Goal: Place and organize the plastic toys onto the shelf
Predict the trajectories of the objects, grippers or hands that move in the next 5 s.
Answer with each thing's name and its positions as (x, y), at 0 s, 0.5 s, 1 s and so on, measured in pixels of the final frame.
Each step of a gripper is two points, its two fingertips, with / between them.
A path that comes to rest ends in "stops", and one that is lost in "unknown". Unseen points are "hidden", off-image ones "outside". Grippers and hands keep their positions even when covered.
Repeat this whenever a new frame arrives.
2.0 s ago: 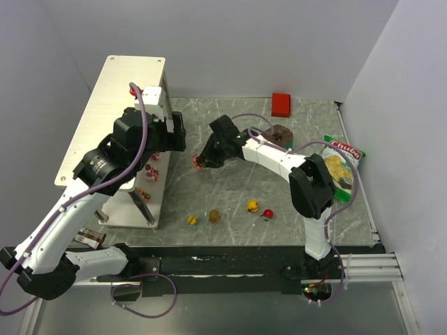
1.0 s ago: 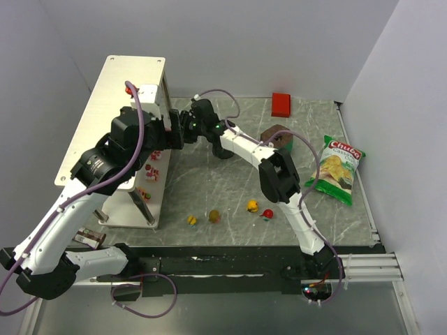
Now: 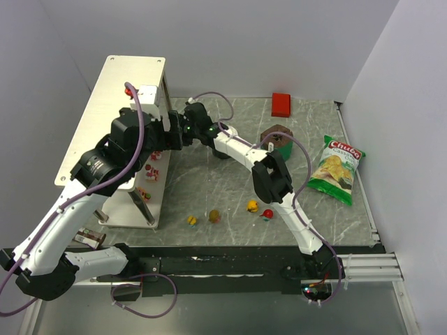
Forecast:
robot's right gripper: (164, 140)/(170, 142) (163, 140)/(169, 142) (163, 137)/(170, 140) (166, 131)/(172, 135) (168, 136)/(175, 139) (167, 134)/(173, 137) (171, 135)/(172, 136) (176, 140)/(176, 140) (171, 134)/(171, 134) (169, 139)/(169, 139) (165, 139)/(165, 139)

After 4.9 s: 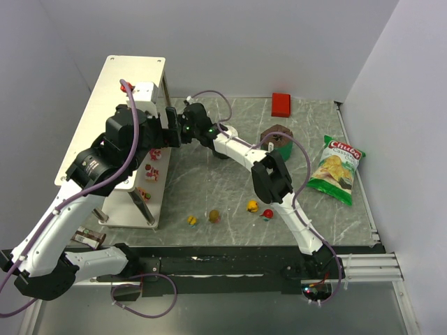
robot's left gripper: (149, 124)/(179, 126) (149, 124)/(179, 126) (150, 122)/(180, 125) (169, 125)/(197, 133) (204, 171)/(228, 183) (203, 202)/(224, 215) (208, 206)/(225, 216) (207, 210)/(221, 218) (210, 212)/(217, 216) (215, 190)/(223, 194) (194, 166)/(204, 169)
robot's right gripper: (166, 140)/(166, 140) (166, 138)/(166, 138) (176, 125)/(176, 125) (202, 110)/(218, 112) (261, 138)/(284, 144) (260, 142)/(282, 148) (261, 146)/(282, 153) (262, 147)/(283, 154) (262, 147)/(282, 154) (262, 146)/(281, 153) (257, 149)/(274, 155)

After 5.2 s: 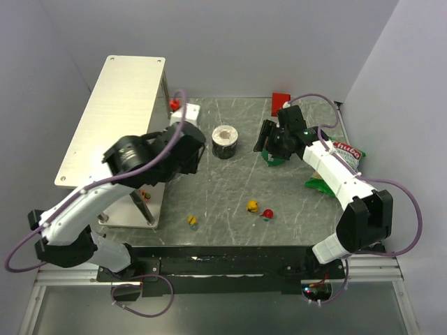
olive-haired doll in pink dress: hidden hidden hidden hidden hidden (134, 110) (124, 121) (130, 126) (134, 126) stops
robot's left gripper: (184, 157)/(195, 159) (142, 115)/(154, 114) (117, 102)/(129, 101) (128, 103)/(139, 106) (129, 103)/(139, 105) (125, 105)/(136, 107) (116, 122)/(127, 123) (120, 123)/(131, 125) (125, 123)/(135, 125) stops
robot's right gripper: (255, 149)/(272, 155) (254, 144)/(271, 149) (254, 145)/(271, 151) (251, 142)/(268, 146) (249, 150)/(266, 154) (248, 150)/(264, 153) (224, 138)/(240, 138) (173, 118)/(179, 115) (141, 109)/(141, 109) (135, 118)/(135, 118) (133, 122)/(133, 122)

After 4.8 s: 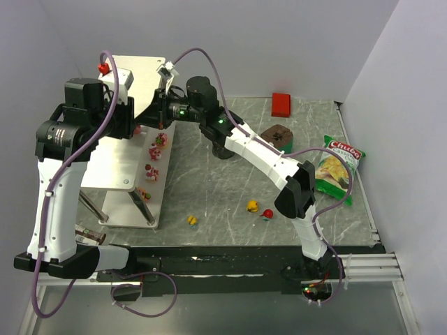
olive-haired doll in pink dress: (134, 127) (133, 129) (132, 129) (130, 130) (130, 130) (130, 130) hidden (131, 129) (132, 126) (134, 107) hidden
robot's left gripper: (125, 123)/(136, 125) (125, 120)/(138, 123) (117, 117)/(144, 122) (107, 107)/(139, 109) (102, 118)/(133, 119) (121, 113)/(143, 116) (118, 120)/(139, 122) (121, 121)/(137, 123) (124, 120)/(136, 121) (125, 102)/(136, 102) (132, 83)/(143, 83)
robot's right gripper: (134, 122)/(134, 122) (135, 126)/(135, 126) (135, 125)/(135, 125) (142, 115)/(148, 114) (171, 99)/(183, 98) (192, 113)/(202, 112) (196, 118)/(206, 118) (197, 122)/(208, 121) (201, 121)/(210, 120) (212, 119)/(221, 119) (224, 119)/(233, 120)

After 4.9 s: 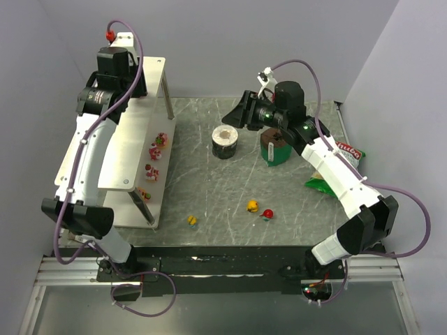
robot's left gripper: (131, 84)/(142, 84) (133, 82)/(144, 82) (129, 81)/(148, 81) (119, 81)/(148, 80) (149, 108)/(176, 119) (208, 166)/(230, 182) (190, 212)/(208, 222) (189, 215)/(204, 219) (184, 219)/(200, 223) (189, 219)/(201, 222) (192, 220)/(199, 222)
robot's right gripper: (223, 119)/(232, 120) (227, 117)/(235, 119) (226, 117)/(235, 118) (227, 117)/(236, 119) (234, 119)/(245, 122) (248, 127)/(261, 132) (256, 132)/(269, 138) (256, 133)/(269, 139) stops

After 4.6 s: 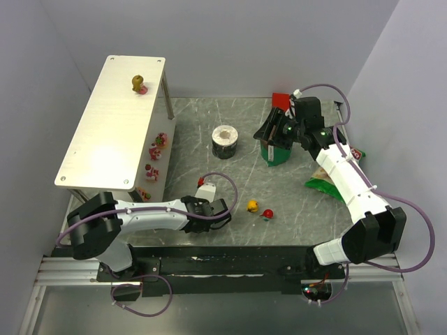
robot's left gripper: (189, 220)/(201, 222) (191, 220)/(199, 221) (211, 183)/(219, 185) (170, 121)/(180, 120) (123, 119)/(134, 116) (117, 117)/(127, 115) (125, 111)/(134, 109) (128, 108)/(137, 106) (126, 112)/(136, 110) stops
robot's right gripper: (255, 135)/(268, 141) (256, 136)/(269, 141) (256, 133)/(268, 139) (255, 132)/(267, 138) (254, 136)/(266, 142) (254, 140)/(266, 146) (252, 146)/(264, 152) (251, 147)/(262, 153) (225, 131)/(232, 133) (188, 111)/(194, 111) (193, 120)/(200, 120)

